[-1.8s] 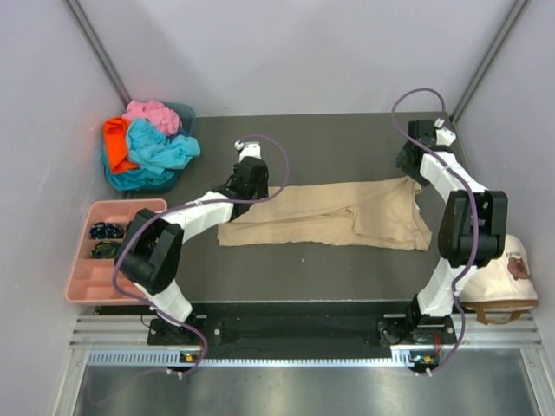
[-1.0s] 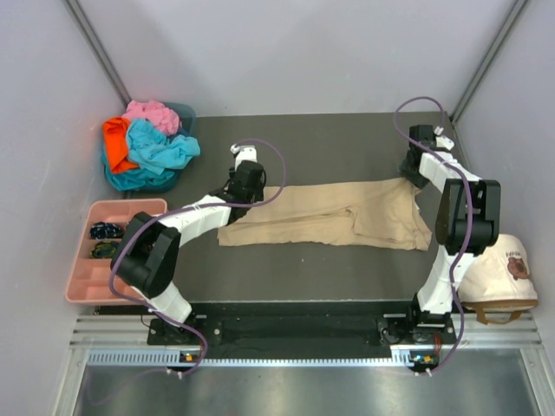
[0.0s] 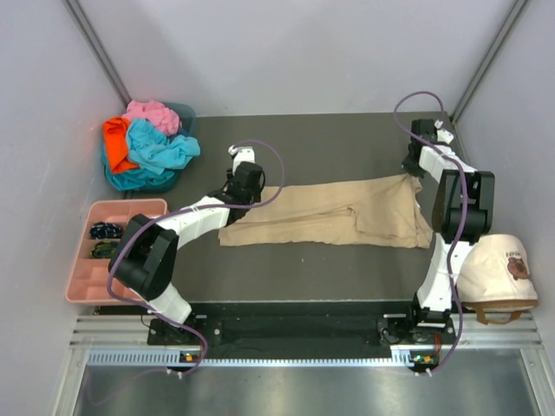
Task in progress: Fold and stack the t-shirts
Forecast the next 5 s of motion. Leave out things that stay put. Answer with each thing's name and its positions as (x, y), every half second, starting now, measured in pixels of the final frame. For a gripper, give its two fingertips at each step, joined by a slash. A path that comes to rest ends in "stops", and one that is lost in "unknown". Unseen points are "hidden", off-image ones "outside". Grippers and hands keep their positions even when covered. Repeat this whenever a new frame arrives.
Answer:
beige t-shirt: (334, 212) (332, 202) (329, 192) (328, 189) stops
robot's left gripper: (242, 191)/(253, 190) (237, 193)/(249, 193) (233, 193)/(245, 193) (227, 197)/(238, 196) (223, 197)/(235, 195) (220, 198)/(237, 196) (210, 197)/(238, 191) (203, 194)/(232, 187) (261, 152)/(288, 156) (319, 149)/(335, 157) (309, 150)/(326, 155)
robot's right gripper: (412, 173)/(412, 173) (400, 147)/(400, 147) (380, 127)/(380, 127) (372, 108)/(383, 119) (398, 129)/(411, 145) (420, 128)/(437, 150) (385, 165)/(406, 184) (373, 186)/(398, 202) (381, 193)/(406, 210) (385, 200)/(411, 218) (384, 200)/(409, 217)

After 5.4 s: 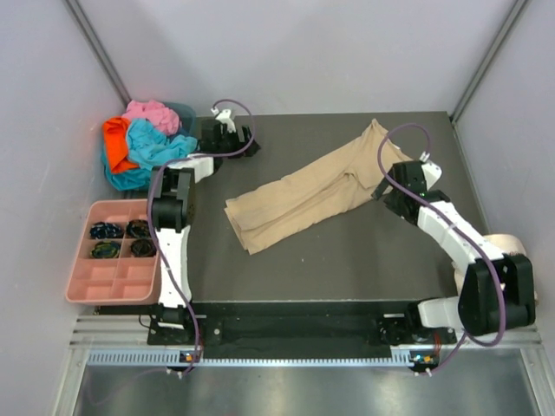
beige t-shirt: (327, 188) (327, 188) (327, 188) (327, 188) (327, 188) (327, 188) (327, 190) (334, 202) (349, 218) (358, 225) (358, 225)
robot's left gripper: (243, 149)/(261, 148) (251, 156)/(269, 157) (249, 157)/(268, 158) (249, 158)/(267, 157) (248, 157)/(266, 156) (247, 157)/(265, 156) (247, 157)/(265, 156) (248, 158)/(265, 156) (263, 147)/(280, 146) (311, 150)/(326, 152) (321, 147)/(334, 148)
robot's right gripper: (381, 195)/(406, 212) (393, 184)/(412, 204) (356, 190)/(378, 208) (297, 215)/(319, 228) (278, 218)/(295, 228) (278, 236)/(281, 238) (282, 239)/(282, 239) (304, 255)/(304, 255) (357, 281)/(357, 281) (375, 289)/(375, 289) (375, 280)/(387, 288)

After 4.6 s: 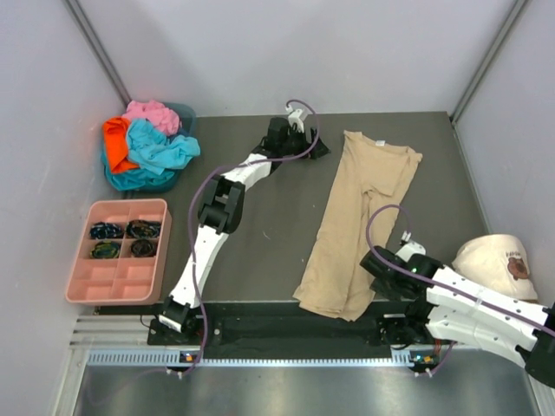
beige t-shirt: (358, 225) (358, 225) (358, 225) (346, 214) (334, 203) (324, 194) stops
robot's left gripper: (315, 149)/(329, 151) (327, 149)/(340, 150) (349, 164)/(358, 165) (347, 164)/(347, 164) (316, 147)/(316, 147) (282, 137)/(300, 136) (265, 164)/(285, 160) (285, 224)/(307, 224) (279, 248)/(301, 249) (296, 267)/(311, 268) (304, 269)/(313, 269)
robot's right gripper: (375, 286)/(380, 289) (376, 280)/(388, 287) (375, 278)/(388, 285) (375, 277)/(387, 285) (374, 276)/(386, 284) (368, 272)/(382, 280) (367, 246)/(383, 255) (356, 245)/(373, 252) (359, 249)/(375, 256) (360, 253)/(376, 261) (362, 254)/(378, 262)

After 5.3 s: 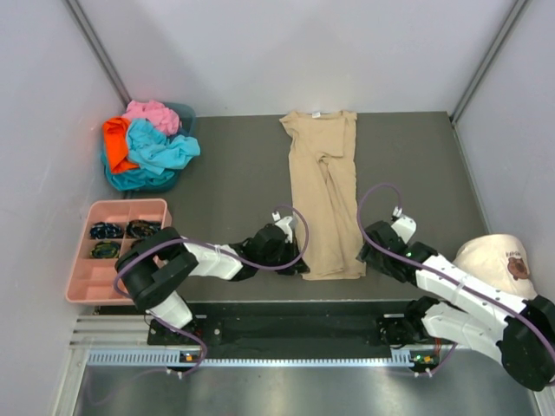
beige t-shirt: (324, 194) (319, 202) (318, 204) (318, 204) (318, 204) (318, 204) (317, 209) (317, 210) (316, 203) (316, 193) (316, 185)
robot's left gripper: (308, 271)/(308, 271) (288, 281)/(288, 281) (290, 282)/(290, 282) (290, 282)/(290, 282) (288, 282)/(288, 282) (287, 283)/(287, 283) (281, 287)/(281, 287) (282, 290)/(282, 290) (289, 273)/(289, 273) (298, 244)/(298, 244) (291, 207)/(291, 207)
robot's right gripper: (363, 254)/(379, 262) (361, 256)/(378, 265) (349, 266)/(366, 274) (342, 275)/(359, 283) (337, 279)/(347, 284) (340, 285)/(340, 285) (348, 286)/(348, 286) (353, 289)/(353, 289) (356, 272)/(356, 272) (352, 232)/(352, 232) (343, 202)/(343, 202)

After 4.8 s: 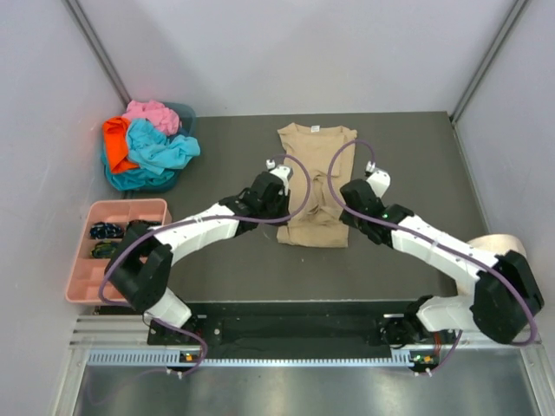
robot's left gripper: (289, 218)/(289, 218) (298, 195)/(298, 195) (296, 186)/(296, 186) (288, 183)/(301, 185) (263, 162)/(287, 162) (245, 185)/(271, 183) (239, 185)/(265, 182) (239, 187)/(265, 183) (239, 188)/(264, 185) (238, 191)/(264, 187) (246, 205)/(271, 202)
robot's right gripper: (347, 212)/(347, 212) (342, 191)/(342, 191) (341, 188)/(341, 188) (344, 179)/(351, 182) (353, 165)/(369, 172) (307, 179)/(330, 182) (289, 204)/(310, 206) (285, 196)/(306, 198) (287, 192)/(310, 193) (291, 173)/(315, 172) (321, 165)/(349, 167)

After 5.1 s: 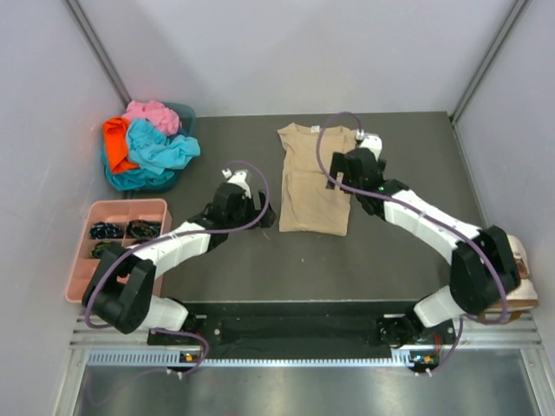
beige t-shirt: (317, 179) (317, 179) (317, 179) (317, 179) (317, 179) (317, 179) (316, 181) (314, 185) (313, 186) (310, 199) (309, 204)
robot's left gripper: (252, 218)/(276, 216) (266, 233)/(288, 234) (268, 230)/(285, 231) (274, 226)/(288, 226) (281, 228)/(282, 228) (283, 227)/(283, 227) (275, 226)/(275, 226) (271, 235)/(271, 235) (272, 238)/(272, 238) (269, 253)/(269, 253) (268, 254)/(268, 254)
robot's right gripper: (332, 177)/(361, 181) (349, 237)/(369, 241) (344, 231)/(360, 235) (341, 232)/(352, 234) (341, 229)/(345, 230) (343, 230)/(343, 230) (351, 232)/(351, 232) (353, 233)/(353, 233) (353, 230)/(353, 230) (353, 243)/(353, 243) (358, 241)/(358, 241)

